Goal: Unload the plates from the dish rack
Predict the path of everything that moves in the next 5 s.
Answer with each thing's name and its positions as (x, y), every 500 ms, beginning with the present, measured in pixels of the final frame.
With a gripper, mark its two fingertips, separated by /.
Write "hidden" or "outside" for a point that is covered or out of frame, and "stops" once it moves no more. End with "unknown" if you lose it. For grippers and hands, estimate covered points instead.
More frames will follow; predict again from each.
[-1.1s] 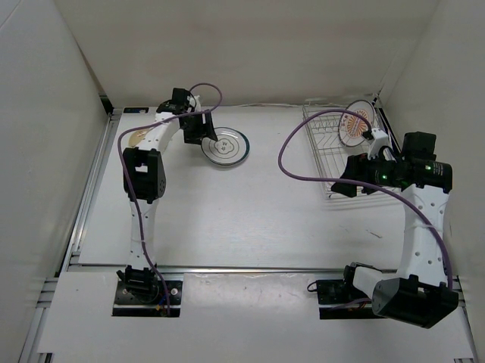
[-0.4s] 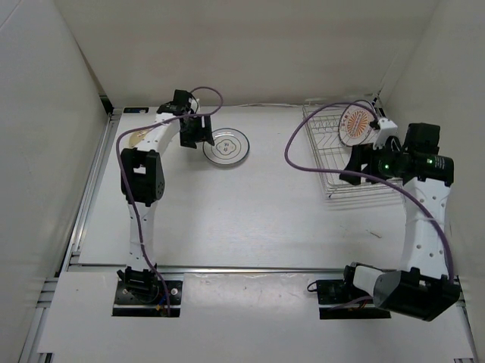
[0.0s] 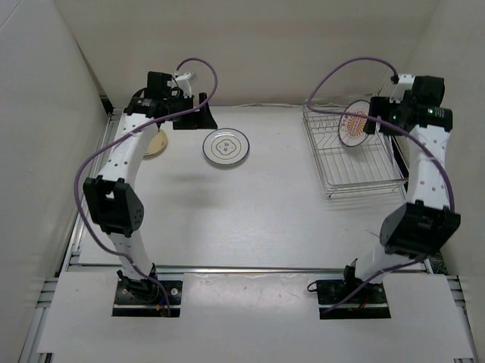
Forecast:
white plate with orange sunburst pattern: (356, 123) (356, 123) (356, 123) (357, 123) (368, 92) (273, 176) (254, 179) (236, 176) (233, 172) (236, 161) (223, 142)
robot's left gripper: (198, 127)/(217, 127) (206, 147)/(220, 150) (215, 160)/(222, 159) (216, 162)/(222, 160) (213, 163)/(221, 162) (211, 164)/(219, 164) (211, 164)/(220, 165) (215, 167)/(219, 167) (214, 166)/(215, 166) (220, 159)/(220, 159) (208, 141)/(208, 141)
robot's right gripper: (365, 129)/(389, 130) (367, 114)/(385, 114) (365, 116)/(376, 116) (373, 116)/(373, 116) (394, 86)/(394, 86) (291, 161)/(291, 161) (273, 163)/(273, 163) (251, 160)/(251, 160) (249, 161)/(255, 161) (284, 166)/(299, 155) (339, 179)/(362, 169)

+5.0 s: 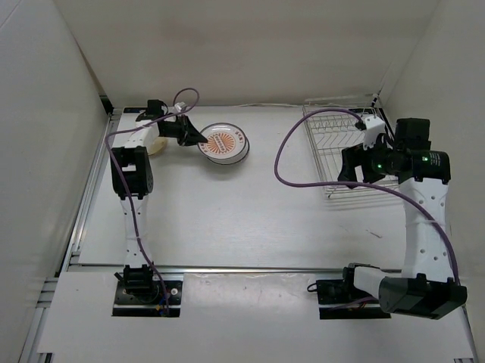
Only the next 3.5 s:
robot's left gripper: (208, 142)/(208, 141) (207, 146)/(207, 146) (205, 147)/(214, 141) (198, 143)/(211, 138) (197, 145)/(211, 141) (156, 128)/(174, 123) (127, 159)/(149, 154) (118, 197)/(141, 191)
robot's right gripper: (339, 179)/(362, 169) (333, 186)/(355, 180) (329, 192)/(350, 186) (328, 195)/(348, 191) (328, 192)/(349, 188) (339, 179)/(365, 179) (350, 195)/(378, 201) (349, 203)/(378, 208)

